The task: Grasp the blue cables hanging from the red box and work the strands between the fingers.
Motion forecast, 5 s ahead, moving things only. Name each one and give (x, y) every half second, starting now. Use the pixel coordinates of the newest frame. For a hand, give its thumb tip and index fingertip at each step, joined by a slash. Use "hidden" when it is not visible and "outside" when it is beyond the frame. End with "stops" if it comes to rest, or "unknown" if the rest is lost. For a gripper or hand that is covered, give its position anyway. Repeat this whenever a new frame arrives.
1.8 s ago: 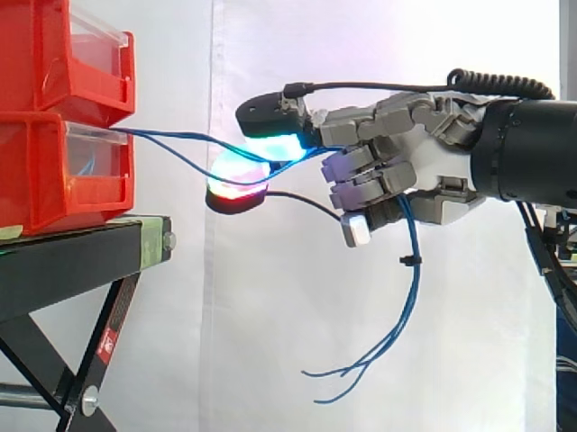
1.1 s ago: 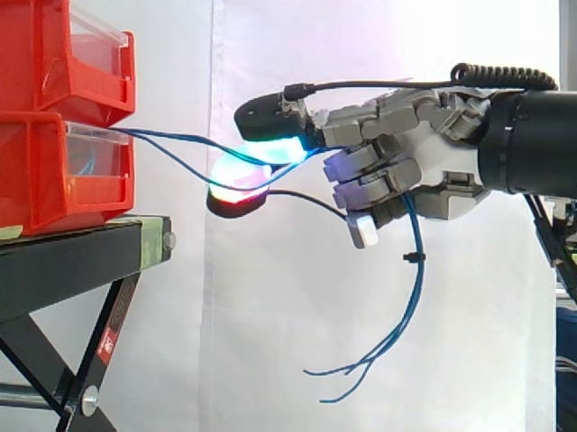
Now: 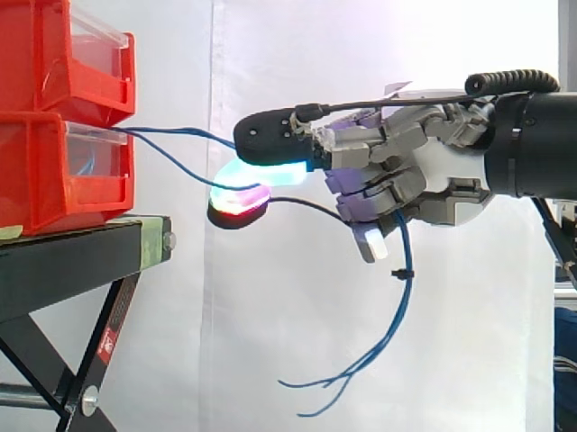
blue cable bundle: (297, 226) (294, 225) (318, 194) (318, 189) (320, 190) (320, 191) (321, 191) (323, 186) (312, 200) (295, 221) (276, 257)
five-fingered robot hand: (243, 161)/(232, 178) (249, 144)/(238, 175) (273, 95)/(268, 138) (273, 95)/(270, 131) (273, 107)/(276, 138) (274, 107)/(278, 141) (273, 108)/(279, 142) (269, 109)/(275, 139) (243, 127)/(250, 154) (207, 147)/(219, 176) (185, 204)/(199, 230)

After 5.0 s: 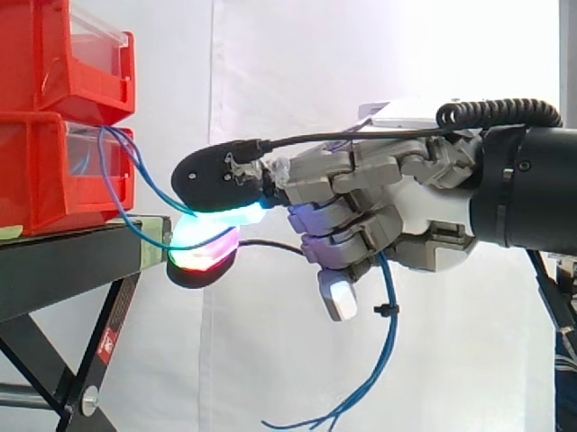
blue cable bundle: (276, 257) (281, 267) (295, 266) (314, 238) (320, 227) (318, 227) (318, 226) (324, 220) (332, 200) stops
five-fingered robot hand: (185, 204)/(199, 230) (195, 220)/(210, 247) (215, 227)/(229, 249) (243, 184)/(253, 207) (254, 173)/(259, 198) (254, 177)/(261, 200) (254, 181)/(262, 205) (252, 185)/(261, 207) (261, 161)/(268, 182) (267, 164)/(271, 185) (272, 165)/(276, 189)

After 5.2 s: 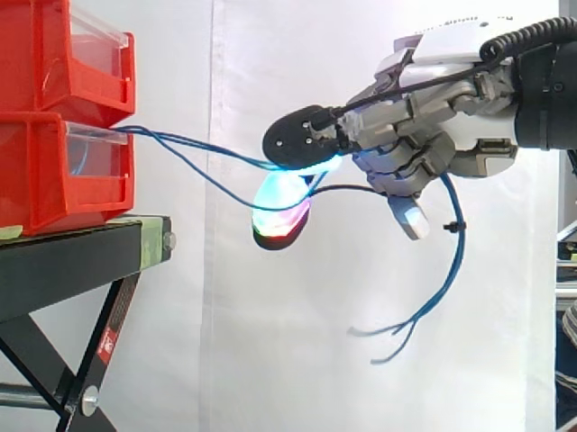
blue cable bundle: (333, 205) (317, 198) (322, 181) (324, 175) (320, 184) (316, 193) (313, 199) (313, 189) (314, 178) (312, 171) (313, 168)
five-fingered robot hand: (273, 165)/(279, 191) (272, 132)/(290, 169) (286, 83)/(300, 141) (284, 66)/(297, 125) (276, 82)/(290, 136) (267, 99)/(283, 147) (260, 111)/(277, 153) (255, 102)/(273, 139) (251, 94)/(269, 125) (247, 82)/(267, 114) (248, 74)/(270, 111)

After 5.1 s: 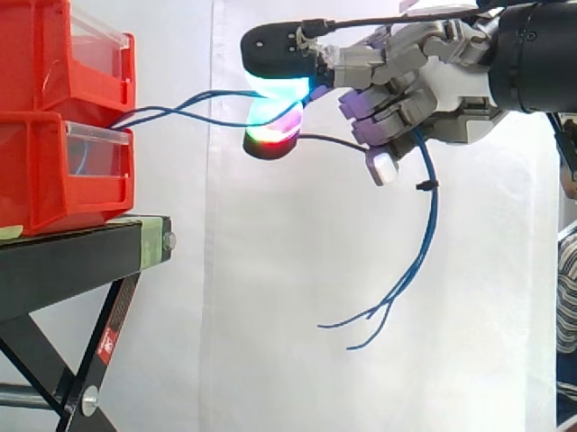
blue cable bundle: (314, 167) (316, 169) (318, 169) (304, 186) (292, 198) (286, 203) (284, 203) (293, 193) (295, 195) (300, 198) (300, 198)
five-fingered robot hand: (249, 74)/(271, 111) (253, 78)/(275, 114) (252, 85)/(273, 117) (227, 98)/(248, 131) (209, 107)/(230, 142) (202, 111)/(225, 147) (200, 109)/(222, 146) (209, 93)/(229, 130) (215, 105)/(230, 132) (219, 116)/(224, 138) (218, 118)/(217, 144)

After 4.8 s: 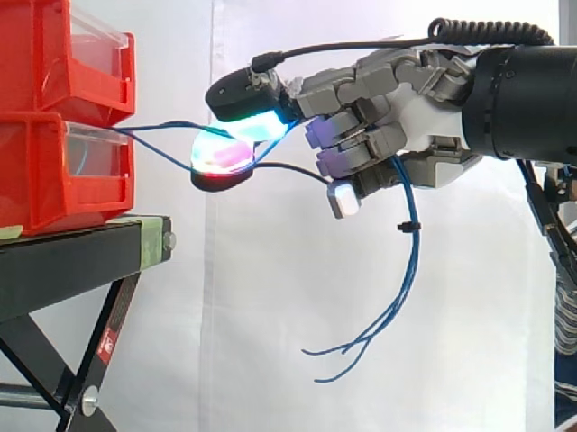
blue cable bundle: (303, 199) (296, 196) (295, 197) (296, 194) (298, 190) (300, 186) (305, 182) stops
five-fingered robot hand: (219, 120)/(217, 144) (215, 114)/(217, 143) (215, 113)/(217, 143) (224, 103)/(228, 143) (234, 92)/(239, 142) (240, 88)/(248, 139) (244, 93)/(254, 130) (242, 107)/(257, 130) (241, 89)/(259, 128) (243, 75)/(259, 127) (242, 80)/(259, 127)

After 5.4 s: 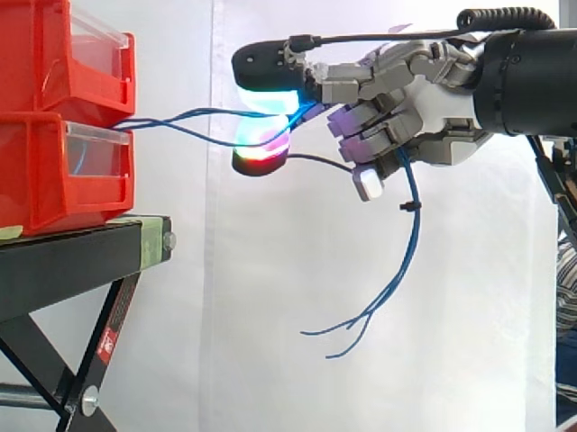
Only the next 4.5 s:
blue cable bundle: (305, 181) (305, 183) (300, 173) (304, 178) (303, 180) (303, 185) (304, 182) (317, 185) (307, 183) (302, 181)
five-fingered robot hand: (241, 87)/(259, 127) (243, 105)/(258, 130) (237, 79)/(252, 112) (234, 68)/(248, 115) (234, 73)/(250, 120) (237, 101)/(257, 127) (233, 94)/(258, 123) (241, 98)/(246, 131) (235, 85)/(251, 120) (232, 76)/(255, 116)

